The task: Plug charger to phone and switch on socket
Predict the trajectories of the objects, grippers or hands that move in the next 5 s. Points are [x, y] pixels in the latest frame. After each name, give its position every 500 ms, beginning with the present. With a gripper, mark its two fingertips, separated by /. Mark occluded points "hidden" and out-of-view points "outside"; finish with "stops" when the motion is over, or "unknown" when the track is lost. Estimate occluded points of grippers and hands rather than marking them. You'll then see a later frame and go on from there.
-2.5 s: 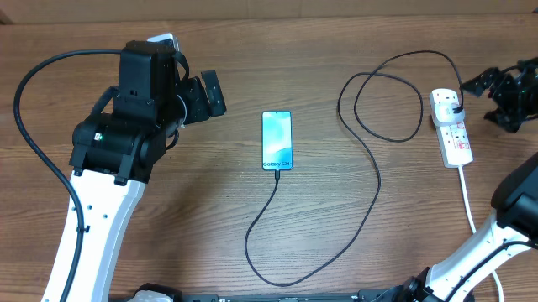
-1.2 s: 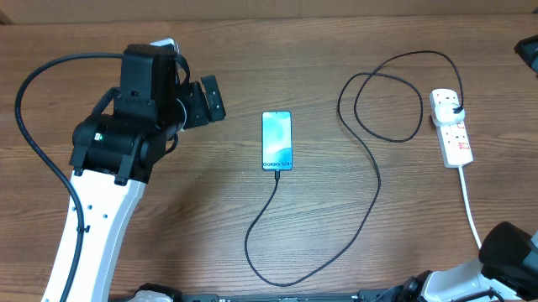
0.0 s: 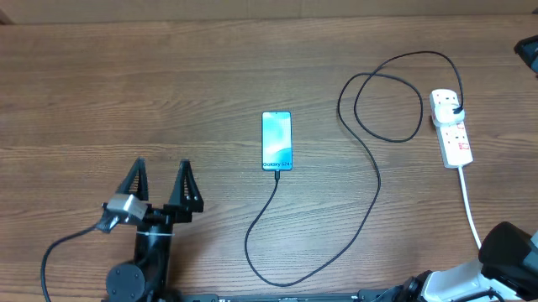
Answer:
robot's left gripper: [143, 160]/[185, 161] [153, 175]/[193, 172] [161, 178]/[204, 179] [142, 180]/[185, 176] stops
robot's right gripper: [519, 54]/outside [519, 54]/outside [519, 54]/outside [519, 54]/outside [519, 54]/outside [519, 54]/outside [519, 54]/outside [529, 58]/outside [527, 4]/outside [464, 36]/[523, 38] [409, 97]/[464, 85]

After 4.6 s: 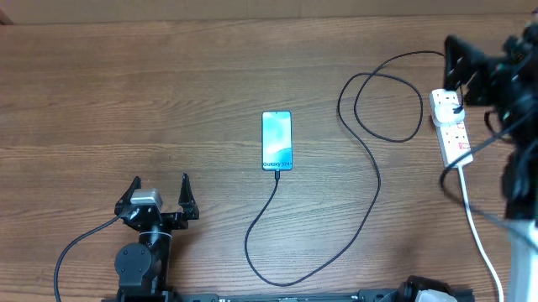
robot's right gripper: [449, 47]/[507, 46] [403, 109]/[457, 97] [377, 159]/[424, 148] [372, 175]/[415, 166] stops

